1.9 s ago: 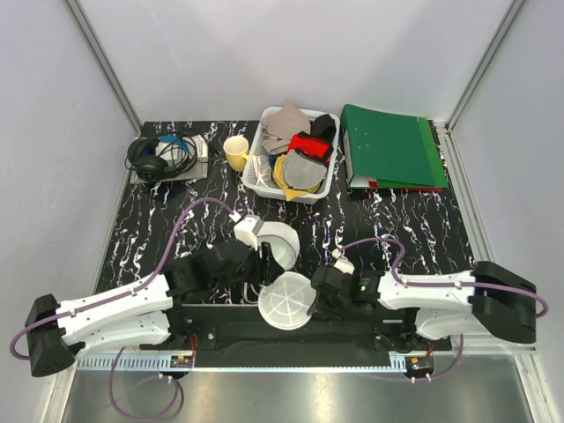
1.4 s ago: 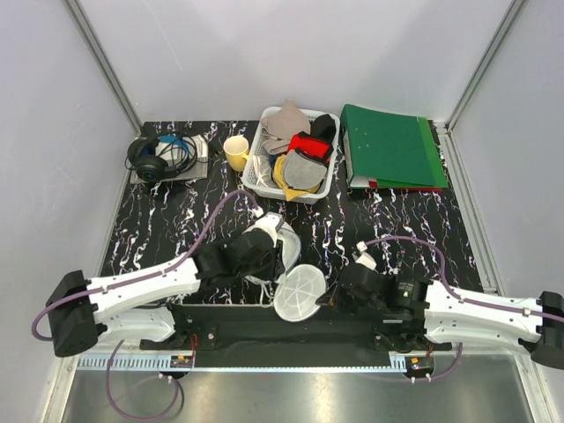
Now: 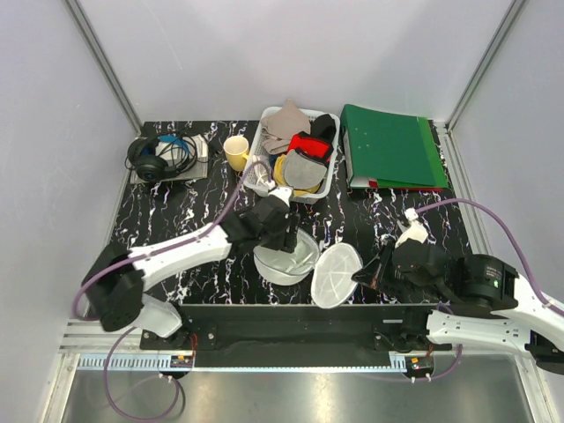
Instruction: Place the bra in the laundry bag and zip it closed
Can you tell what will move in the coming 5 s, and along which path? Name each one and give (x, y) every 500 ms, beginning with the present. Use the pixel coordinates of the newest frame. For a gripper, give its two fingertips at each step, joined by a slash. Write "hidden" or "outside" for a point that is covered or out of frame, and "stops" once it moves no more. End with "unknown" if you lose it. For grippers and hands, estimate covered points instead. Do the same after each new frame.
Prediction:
white mesh laundry bag: (306, 263) (311, 260) (308, 256) (325, 248) (335, 257) (335, 257) (334, 256) (333, 255) stops
robot's left gripper: (275, 237)/(295, 242) (295, 262)/(310, 280) (323, 273)/(341, 300) (302, 245)/(302, 245) (321, 260)/(321, 260) (323, 258)/(323, 258) (309, 247)/(319, 251) (291, 265)/(304, 275) (314, 272)/(327, 282) (322, 266)/(333, 273) (324, 264)/(330, 267)
robot's right gripper: (354, 277)/(354, 277) (356, 277)/(356, 277) (349, 272)/(349, 272) (340, 269)/(359, 276) (336, 282)/(356, 293) (343, 274)/(354, 285) (349, 272)/(349, 272) (342, 266)/(342, 266) (341, 262)/(341, 262) stops

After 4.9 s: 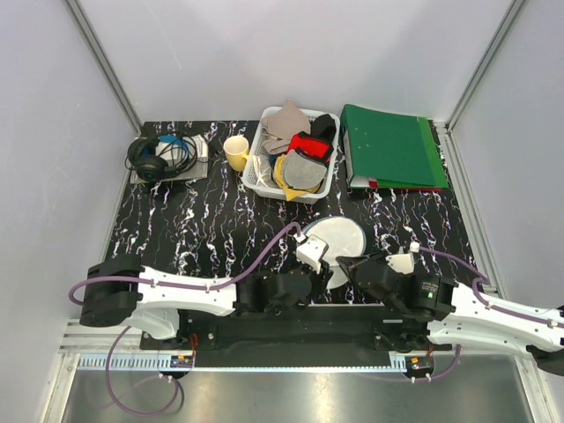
white mesh laundry bag: (333, 252) (336, 248) (340, 257) (340, 258) (333, 255) (328, 252) (329, 249) (329, 249) (325, 249) (332, 270) (337, 274)
robot's left gripper: (323, 265)/(332, 271) (326, 261)/(326, 261) (308, 256)/(308, 256) (288, 262)/(291, 264) (298, 272)/(303, 277) (308, 265)/(315, 270) (319, 258)/(325, 262) (318, 254)/(318, 254) (299, 254)/(299, 254) (313, 283)/(313, 283) (326, 281)/(326, 281)
robot's right gripper: (339, 260)/(339, 260) (337, 258)/(337, 258) (347, 262)/(347, 262) (347, 266)/(347, 266) (334, 255)/(334, 255) (330, 254)/(330, 254) (328, 251)/(328, 251) (327, 249)/(327, 249) (332, 253)/(332, 253) (332, 256)/(347, 270) (334, 273)/(357, 279)

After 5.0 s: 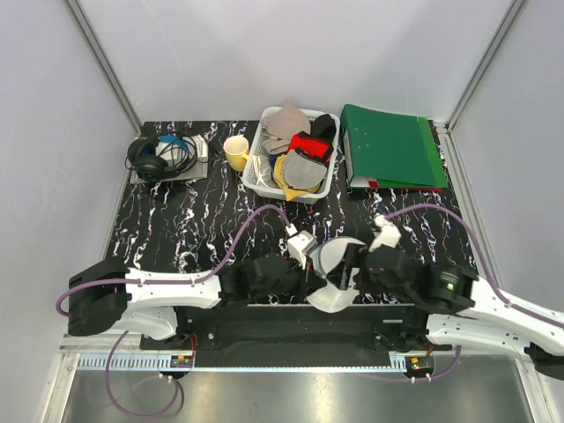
white mesh laundry bag: (337, 274) (331, 280) (327, 282) (296, 272) (279, 260) (274, 254) (276, 254) (279, 253) (289, 251) (311, 266) (283, 257)
robot's left gripper: (326, 282)/(326, 282) (315, 285)/(315, 285) (310, 286)/(310, 286) (286, 249)/(286, 249) (263, 254)/(263, 254) (275, 267)/(275, 267) (281, 269)/(281, 269) (273, 270)/(273, 270) (272, 268)/(272, 268) (290, 265)/(290, 265) (272, 242)/(272, 242)
robot's right gripper: (329, 276)/(352, 277) (310, 290)/(321, 283) (314, 289)/(315, 288) (302, 269)/(302, 269) (287, 243)/(293, 239) (300, 258)/(322, 271) (284, 253)/(294, 266) (300, 256)/(300, 256) (302, 248)/(316, 256) (319, 264)/(332, 280) (312, 274)/(331, 290)

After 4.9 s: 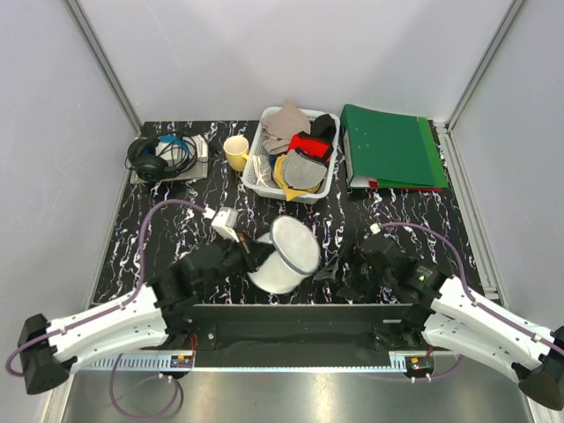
white mesh laundry bag: (285, 256) (264, 265) (259, 262) (264, 258) (277, 249) (282, 248) (286, 247) (287, 247) (286, 247) (290, 244) (296, 251)
robot's left gripper: (275, 246)/(275, 246) (270, 252)/(270, 252) (270, 259)/(270, 259) (273, 260)/(273, 260) (259, 255)/(259, 255) (283, 260)/(283, 260) (301, 264)/(301, 264) (302, 264)/(302, 264) (301, 265)/(301, 265) (264, 257)/(264, 257) (240, 255)/(259, 256)
robot's right gripper: (317, 277)/(336, 292) (277, 256)/(287, 281) (271, 235)/(279, 254) (274, 247)/(279, 256) (310, 231)/(310, 231) (297, 228)/(310, 234) (307, 256)/(324, 269) (306, 244)/(318, 257) (301, 243)/(308, 249) (312, 242)/(312, 242) (316, 251)/(339, 265)

